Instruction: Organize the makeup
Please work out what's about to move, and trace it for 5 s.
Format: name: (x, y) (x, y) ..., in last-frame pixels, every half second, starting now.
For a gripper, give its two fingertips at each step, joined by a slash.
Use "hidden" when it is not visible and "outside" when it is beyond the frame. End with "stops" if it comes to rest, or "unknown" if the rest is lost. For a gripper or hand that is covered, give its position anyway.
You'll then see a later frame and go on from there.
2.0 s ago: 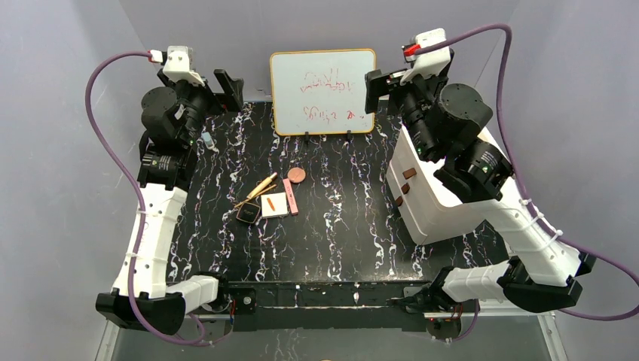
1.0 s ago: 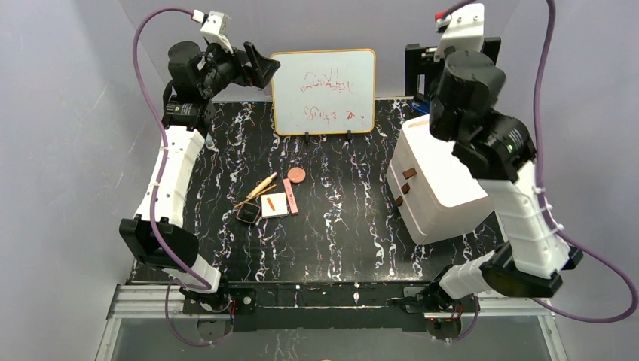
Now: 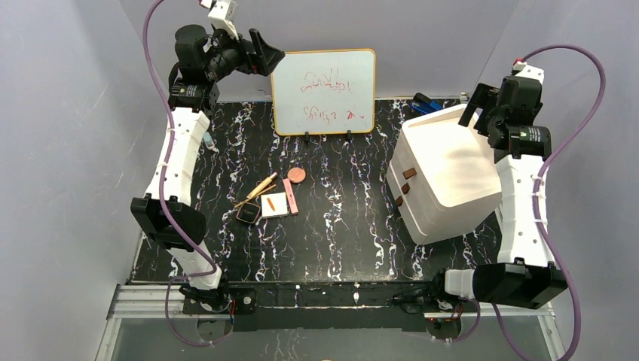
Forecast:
white drawer organizer: (442, 175) (442, 175) (442, 175) (441, 173) (437, 170) (413, 164) (392, 161) stops
white drawer with brown pull tab: (446, 171) (446, 171) (446, 171) (444, 169) (439, 164) (412, 158) (390, 155) (385, 155) stops
robot's left gripper: (258, 46)/(282, 51) (260, 49)/(283, 53) (260, 48)/(283, 53) (259, 49)/(282, 54) (257, 49)/(281, 54) (256, 53)/(280, 58) (250, 60)/(276, 66) (254, 119)/(277, 120) (286, 174)/(309, 179) (326, 166)/(345, 181) (352, 168)/(362, 178)
robot's right gripper: (470, 116)/(504, 129) (469, 129)/(501, 142) (477, 132)/(503, 144) (476, 132)/(500, 142) (466, 126)/(487, 134) (430, 119)/(451, 123) (397, 110)/(417, 112) (394, 110)/(415, 111) (396, 110)/(418, 110) stops

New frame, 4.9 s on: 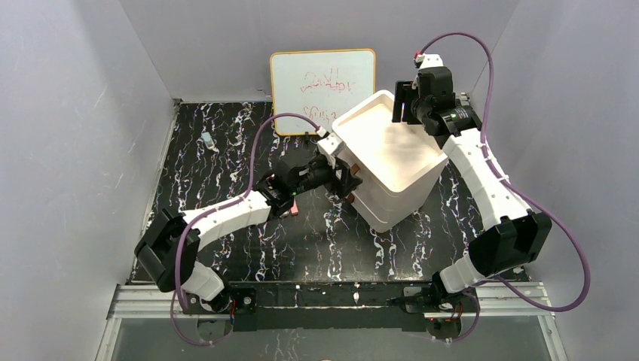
white drawer with brown pull tab: (385, 155) (371, 163) (357, 172) (347, 179) stops
robot's left gripper: (349, 166)/(362, 179) (356, 171)/(356, 171) (332, 183)/(332, 183) (316, 195)/(316, 195) (284, 184)/(302, 197) (258, 196)/(287, 200) (263, 201)/(289, 196) (259, 209)/(285, 205) (265, 203)/(290, 201) (260, 205)/(286, 202) (260, 207)/(287, 205)

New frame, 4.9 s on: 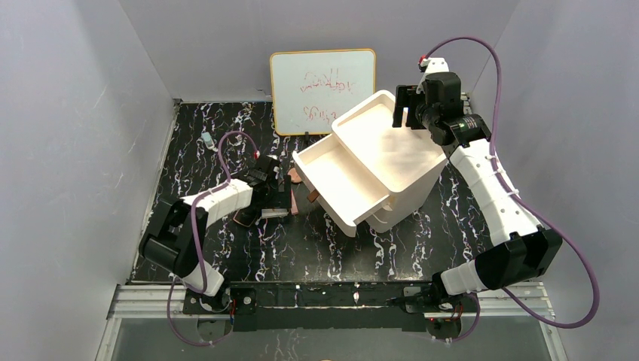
white square box with orange stripe: (274, 204) (272, 203) (265, 201) hidden (268, 130) (301, 144) (328, 156) (328, 160) (327, 163) (327, 168) (327, 173)
robot's left gripper: (260, 207)/(286, 205) (263, 205)/(281, 204) (254, 202)/(275, 202) (243, 160)/(265, 158) (258, 136)/(280, 140) (293, 140)/(310, 152) (320, 152)/(333, 168) (323, 155)/(336, 171) (319, 154)/(333, 170) (318, 148)/(337, 168) (302, 112)/(328, 134)

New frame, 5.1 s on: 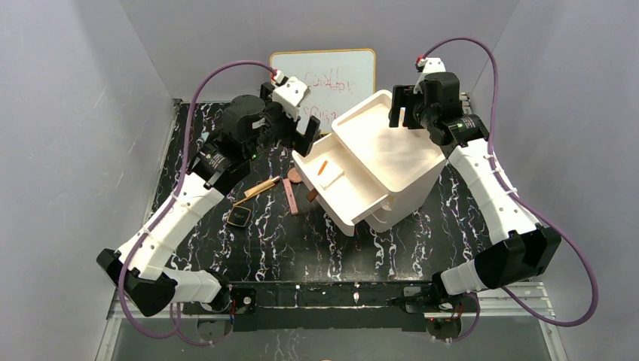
robot's left gripper: (291, 108)/(319, 128) (230, 137)/(263, 142) (256, 198)/(282, 192) (270, 204)/(291, 193) (276, 210)/(299, 204) (270, 209)/(293, 202) (270, 208)/(292, 202) (277, 207)/(298, 200) (272, 207)/(289, 203) (275, 205)/(276, 205) (265, 186)/(266, 186)

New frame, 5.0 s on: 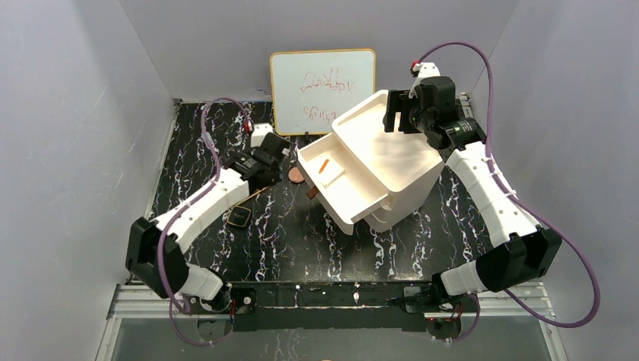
slim pink box: hidden (294, 131) (318, 130) (332, 140) (329, 138) (332, 165) (338, 178) stops
robot's left gripper: (265, 176)/(265, 176) (292, 149)/(292, 149) (318, 143)/(319, 143) (338, 152)/(338, 152) (332, 147)/(332, 146) (333, 176)/(333, 176) (341, 182)/(354, 164) (308, 134)/(339, 140) (282, 185)/(306, 206) (294, 179)/(316, 202) (302, 177)/(322, 201)
robot's right gripper: (385, 119)/(412, 118) (385, 119)/(412, 118) (385, 119)/(412, 119) (384, 120)/(411, 119) (384, 120)/(411, 119) (384, 120)/(411, 119) (383, 124)/(410, 123) (384, 124)/(411, 123) (382, 124)/(408, 124) (389, 91)/(419, 88) (413, 101)/(442, 101)

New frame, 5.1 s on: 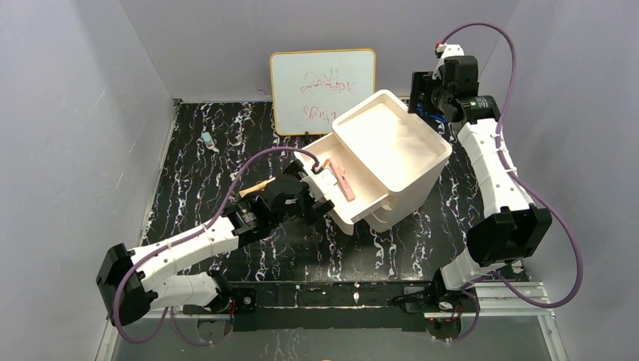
white drawer with brown pull tab: (345, 179) (361, 169) (380, 157) (385, 152) (389, 149) (386, 149) (384, 150) (384, 150) (381, 150) stops
white square box with orange stripe: (327, 172) (341, 163) hidden hidden hidden hidden hidden hidden hidden hidden hidden
slim pink box: (341, 182) (356, 174) (372, 166) hidden hidden hidden hidden hidden hidden hidden hidden
robot's left gripper: (302, 177)/(323, 201) (310, 176)/(329, 200) (333, 160)/(352, 183) (348, 144)/(368, 167) (338, 160)/(357, 182) (340, 170)/(358, 190) (351, 181)/(354, 184) (349, 183)/(349, 183) (330, 186)/(330, 186) (320, 190)/(332, 200) (336, 172)/(350, 182)
robot's right gripper: (411, 103)/(440, 104) (400, 114)/(426, 115) (401, 111)/(428, 112) (397, 112)/(424, 112) (394, 113)/(421, 114) (392, 114)/(419, 114) (391, 115)/(418, 115) (390, 115)/(417, 114) (387, 116)/(414, 115) stops

